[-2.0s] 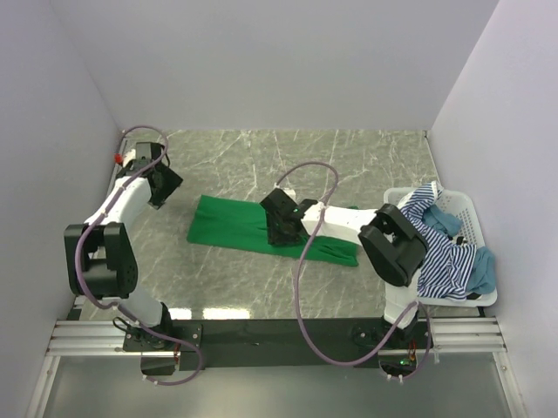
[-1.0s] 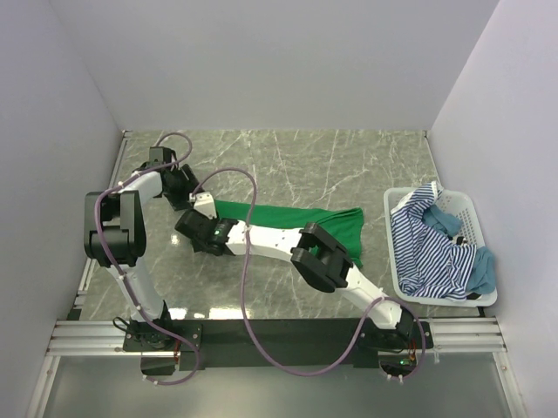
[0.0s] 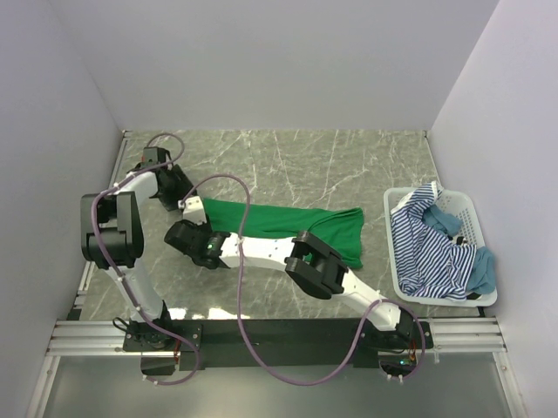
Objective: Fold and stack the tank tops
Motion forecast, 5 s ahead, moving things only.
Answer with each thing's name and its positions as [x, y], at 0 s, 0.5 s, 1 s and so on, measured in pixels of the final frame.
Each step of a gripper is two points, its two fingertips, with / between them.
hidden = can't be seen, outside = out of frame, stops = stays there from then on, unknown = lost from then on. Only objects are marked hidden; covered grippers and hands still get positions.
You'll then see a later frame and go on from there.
green tank top: [277, 232] [279, 235] [280, 238] [279, 238] [279, 238] [277, 237] [276, 237] [292, 234] [300, 234] [304, 235] [306, 236]
robot's left gripper: [183, 206]/[196, 195] [168, 207]/[180, 194] [181, 221]/[191, 208] [188, 225]/[198, 214] [196, 227]/[200, 223] [197, 223]/[197, 223] [200, 209]/[200, 209] [239, 192]/[239, 192] [271, 195]/[271, 195] [287, 197]/[287, 197] [290, 196]/[298, 193]
robot's right gripper: [189, 239]/[203, 235] [199, 241]/[201, 241] [208, 264]/[208, 264] [207, 266]/[207, 266] [207, 264]/[207, 264] [205, 260]/[205, 260] [204, 254]/[204, 254] [236, 245]/[236, 245] [264, 249]/[264, 249] [283, 253]/[283, 253] [289, 252]/[297, 256]

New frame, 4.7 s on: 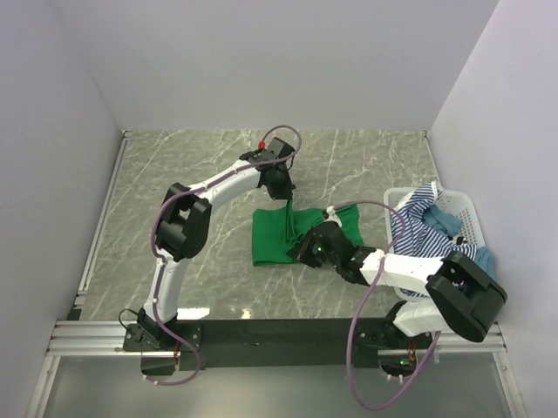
robot's left gripper: [291, 198]/[291, 198] [289, 191]/[302, 186] [254, 192]/[266, 185] [255, 201]/[267, 194] [255, 201]/[267, 195] [255, 201]/[267, 195] [255, 201]/[267, 195] [254, 201]/[266, 195] [253, 200]/[265, 194] [254, 201]/[266, 195] [253, 213]/[265, 206]
robot's right gripper: [289, 253]/[289, 253] [295, 246]/[305, 251] [293, 240]/[306, 244] [294, 240]/[308, 244] [292, 236]/[305, 239] [293, 238]/[307, 242] [294, 238]/[304, 240] [299, 236]/[299, 236] [296, 227]/[296, 227] [308, 232]/[308, 232] [310, 232]/[310, 232]

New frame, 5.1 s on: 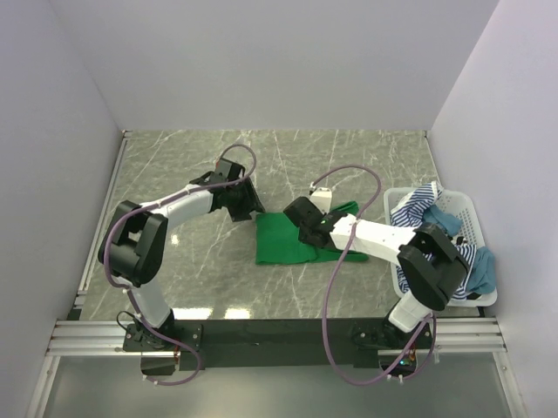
green tank top: [309, 235] [309, 235] [309, 235] [309, 235] [309, 235] [309, 235] [303, 235] [284, 233] [274, 233] [278, 234] [286, 235]
robot's left gripper: [252, 218]/[264, 211] [252, 231]/[267, 224] [252, 227]/[266, 221] [258, 222]/[262, 220] [258, 221]/[262, 219] [258, 221]/[262, 219] [260, 219]/[260, 219] [238, 212]/[238, 212] [229, 194]/[229, 194] [271, 190]/[271, 190] [299, 198]/[299, 198]
robot's right gripper: [309, 234]/[312, 235] [309, 235]/[321, 236] [295, 241]/[302, 241] [297, 250]/[305, 251] [253, 243]/[264, 242] [253, 257]/[265, 254] [262, 258]/[264, 258] [240, 254]/[240, 254] [228, 243]/[228, 243] [261, 242]/[261, 242] [289, 250]/[289, 250]

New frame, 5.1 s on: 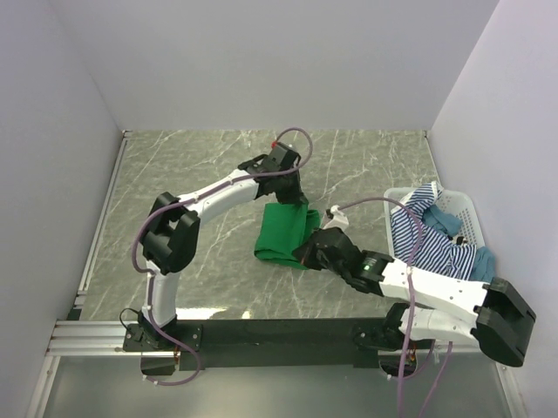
green tank top: [287, 235] [292, 239] [296, 240] [296, 240] [296, 240] [296, 241] [296, 242] [296, 242] [293, 240] [285, 228] [247, 184]
robot's left gripper: [304, 201]/[304, 201] [315, 211]/[319, 210] [299, 182]/[302, 181] [273, 245]/[273, 245] [272, 242]/[276, 241] [287, 250]/[287, 250] [283, 252]/[291, 251] [259, 232]/[276, 227] [263, 240]/[279, 235] [274, 231]/[275, 231] [230, 180]/[230, 180]
robot's right gripper: [294, 253]/[294, 253] [308, 265]/[310, 266] [312, 258]/[319, 261] [302, 275]/[306, 276] [300, 273]/[304, 274] [309, 272]/[309, 272] [311, 278]/[311, 278] [307, 264]/[312, 266] [300, 261]/[305, 263] [293, 253]/[303, 256] [289, 230]/[301, 232]

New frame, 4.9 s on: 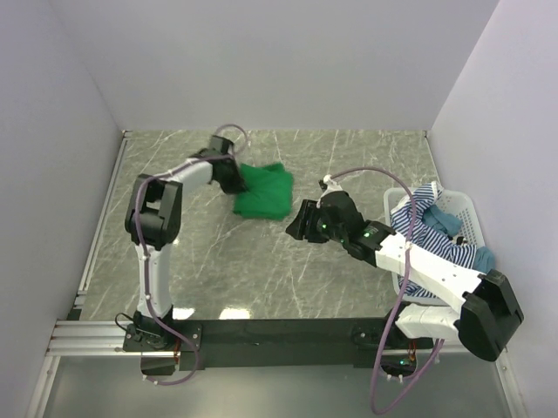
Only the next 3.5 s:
green tank top: [263, 191] [179, 154] [165, 154] [151, 152] stops
robot's left gripper: [245, 192]/[245, 192] [165, 165]/[165, 165] [152, 169]/[152, 169] [140, 165]/[140, 165] [138, 165]/[135, 150] [135, 157]/[136, 138] [217, 166]/[231, 151] [244, 213]/[264, 208]
robot's right gripper: [287, 229]/[300, 231] [286, 229]/[299, 230] [288, 227]/[301, 228] [288, 228]/[300, 228] [286, 228]/[298, 227] [286, 225]/[300, 224] [296, 216]/[310, 216] [311, 216]/[327, 218]

